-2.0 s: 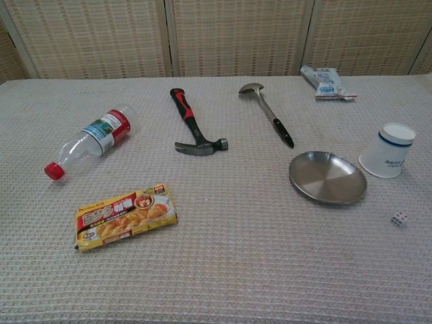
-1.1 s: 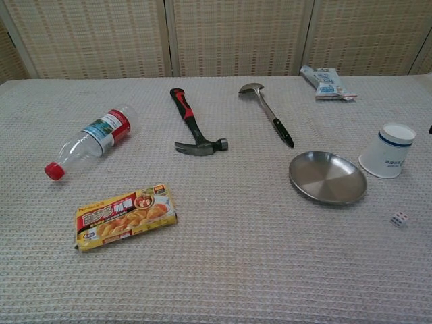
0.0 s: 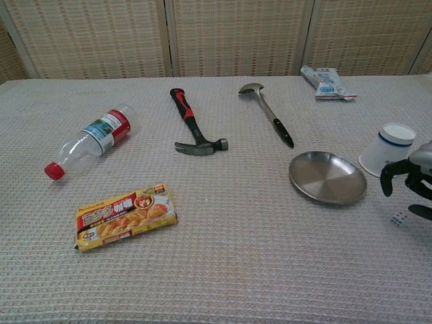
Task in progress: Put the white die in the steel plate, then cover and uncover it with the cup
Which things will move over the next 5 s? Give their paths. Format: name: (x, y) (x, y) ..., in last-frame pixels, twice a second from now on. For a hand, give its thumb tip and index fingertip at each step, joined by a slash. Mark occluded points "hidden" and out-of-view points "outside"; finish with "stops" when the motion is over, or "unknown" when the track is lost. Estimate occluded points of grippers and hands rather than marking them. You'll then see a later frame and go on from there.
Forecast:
white die: (399, 219) (399, 219) (399, 219) (399, 219) (403, 221) (394, 206) (350, 165) (323, 193) stops
silver and black robot hand: (409, 208)/(388, 196) (421, 224)/(396, 208) (411, 228)/(387, 212) (408, 228)/(391, 216) (408, 228)/(395, 216) (398, 213)/(387, 200) (352, 171)/(345, 159) (344, 171)/(327, 142) (386, 161)/(363, 113) (406, 164)/(381, 119) (399, 166)/(377, 124)

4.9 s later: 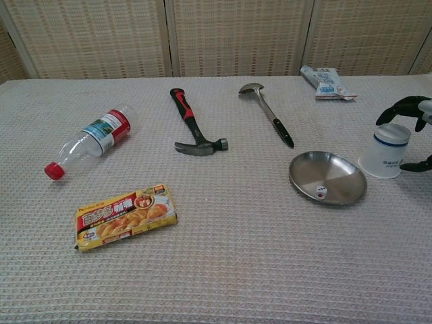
white paper cup with blue stripe: (385, 152) (383, 151) (386, 152) (396, 157) (406, 161) (399, 161) (396, 161) (396, 158) (400, 157) (389, 154) (350, 155)
silver and black robot hand: (400, 167)/(377, 124) (396, 165)/(373, 124) (391, 165)/(373, 121) (386, 162)/(386, 135) (385, 163)/(396, 146) (387, 165)/(381, 139) (390, 154)/(371, 113) (395, 157)/(375, 132) (396, 155)/(381, 145) (375, 144)/(372, 143) (339, 144)/(335, 143)

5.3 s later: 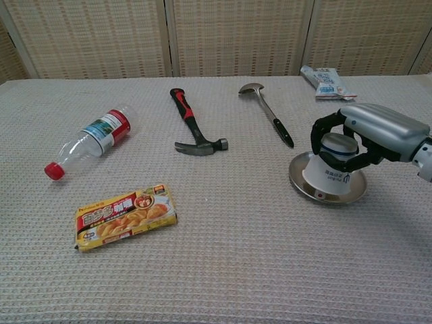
white paper cup with blue stripe: (331, 165) (325, 173) (327, 168) (329, 163) (326, 167) (338, 158) (336, 160) (333, 163) (341, 160) (349, 157) (351, 155)
silver and black robot hand: (320, 154)/(316, 153) (313, 163)/(309, 161) (314, 159)/(310, 160) (315, 155)/(311, 155) (309, 159)/(305, 160) (319, 153)/(316, 153) (318, 153)/(315, 153) (316, 155)/(313, 155) (324, 154)/(320, 155) (329, 154)/(326, 153) (330, 149)/(326, 150)

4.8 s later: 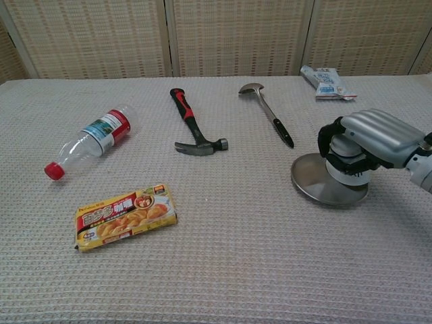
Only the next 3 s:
white paper cup with blue stripe: (348, 159) (357, 147) (428, 135) (429, 158) (408, 159) stops
silver and black robot hand: (327, 155)/(323, 155) (336, 136)/(330, 138) (405, 128)/(400, 126) (413, 151)/(411, 138) (413, 163)/(400, 120) (422, 165)/(408, 89) outside

